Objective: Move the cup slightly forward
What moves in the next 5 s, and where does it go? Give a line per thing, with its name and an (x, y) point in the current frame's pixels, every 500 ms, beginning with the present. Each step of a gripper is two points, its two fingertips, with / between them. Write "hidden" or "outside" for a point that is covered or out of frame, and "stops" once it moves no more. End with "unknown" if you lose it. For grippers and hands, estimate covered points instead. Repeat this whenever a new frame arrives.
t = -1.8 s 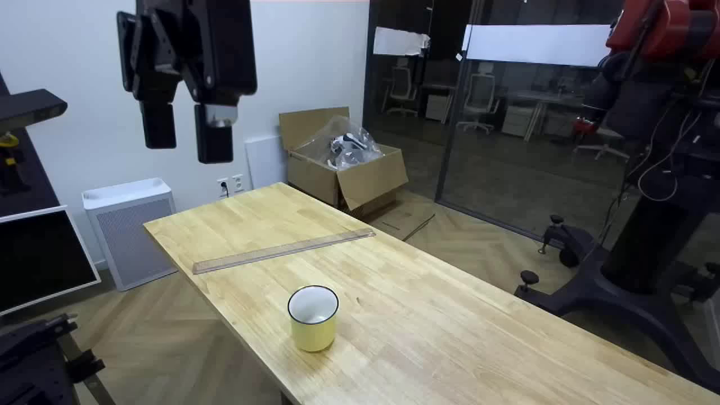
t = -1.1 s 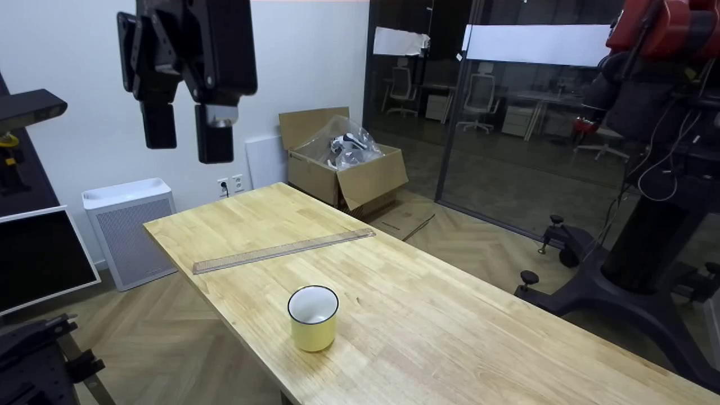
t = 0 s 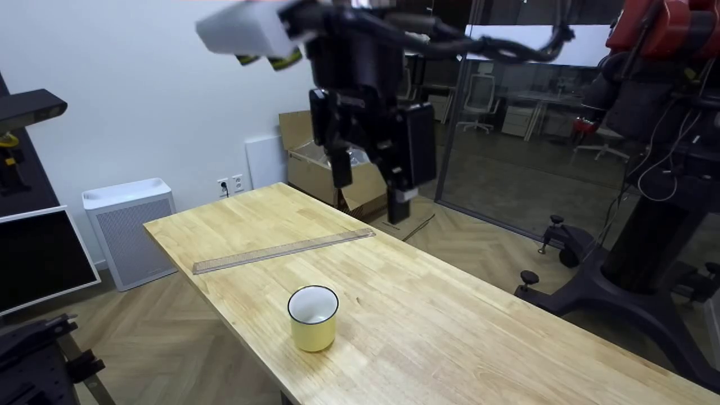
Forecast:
gripper: (398, 217)/(347, 186) (411, 273)/(373, 234) (392, 287)/(362, 253) (375, 294)/(350, 261) (371, 294)/(345, 266) (348, 292)/(319, 272) (341, 296)/(309, 279) (337, 320)/(292, 309) (357, 316)/(311, 311) (377, 313)/(330, 313) (374, 278)/(331, 279)

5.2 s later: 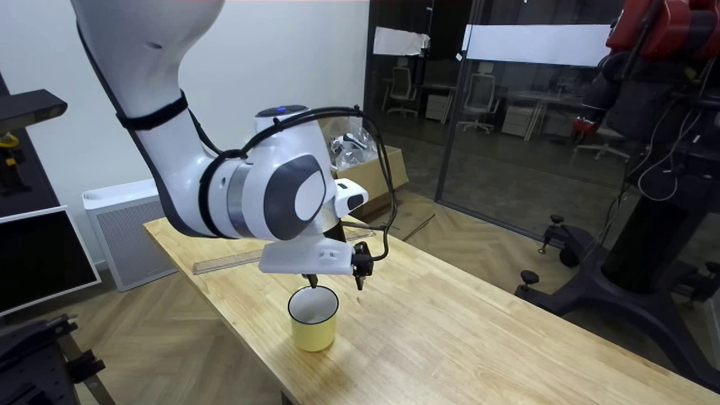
yellow cup: (313, 318) (313, 318) (313, 318) (313, 318) (313, 318) (313, 318) (313, 318) (313, 316) (320, 311) (334, 307) (347, 302)
gripper: (360, 284)/(318, 283) (357, 286)/(315, 284) (358, 288)/(316, 285) (356, 299)/(314, 292) (352, 312)/(310, 301) (354, 327)/(312, 315) (348, 332)/(324, 325) (338, 324)/(334, 323) (338, 322)/(334, 321) (340, 322)/(336, 321) (378, 310)/(375, 309)

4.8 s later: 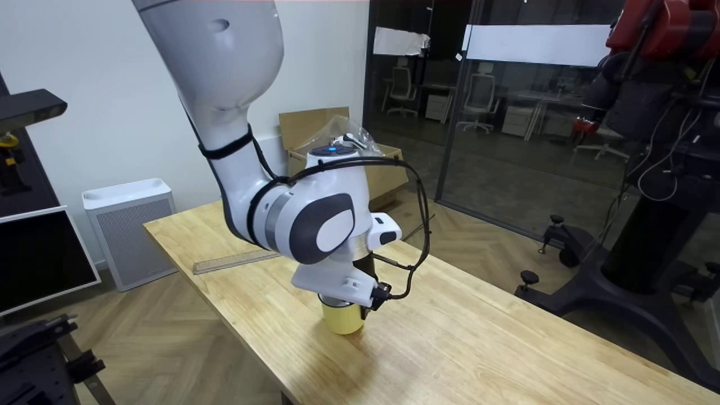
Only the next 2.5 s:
yellow cup: (343, 305) (352, 298) (361, 291) (369, 284) (372, 282) (378, 278)
gripper: (363, 315)/(360, 314) (381, 310)/(378, 308) (382, 306)/(379, 304) (386, 300)/(383, 298) (398, 297)/(384, 286) (412, 287)/(385, 268)

